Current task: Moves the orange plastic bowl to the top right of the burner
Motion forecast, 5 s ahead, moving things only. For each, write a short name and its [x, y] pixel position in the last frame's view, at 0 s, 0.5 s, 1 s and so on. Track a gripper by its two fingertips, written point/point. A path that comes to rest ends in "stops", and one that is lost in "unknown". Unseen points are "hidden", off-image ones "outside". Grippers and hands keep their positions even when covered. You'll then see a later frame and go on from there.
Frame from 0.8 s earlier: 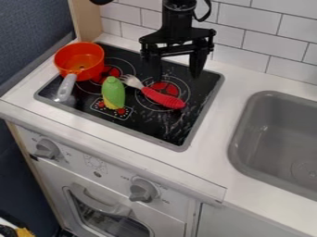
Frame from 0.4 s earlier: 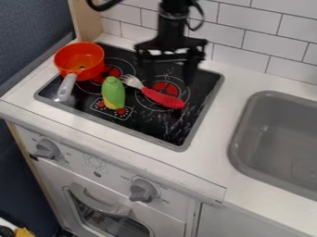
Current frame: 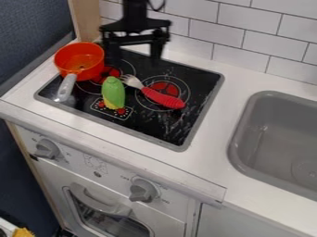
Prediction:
orange plastic pot with grey handle: [78, 65] [78, 65] [78, 65] [79, 65] [81, 65] [83, 60] [94, 38] [149, 41] [207, 66] [213, 79] [211, 78]
black robot gripper: [115, 68]/[155, 65] [70, 60]/[106, 55] [42, 64]/[74, 56] [52, 74]/[73, 65] [60, 80]/[69, 70] [62, 72]/[70, 63] [71, 52]/[79, 43] [124, 55]/[132, 45] [181, 78]/[190, 67] [188, 89]/[197, 80] [183, 91]/[196, 82]

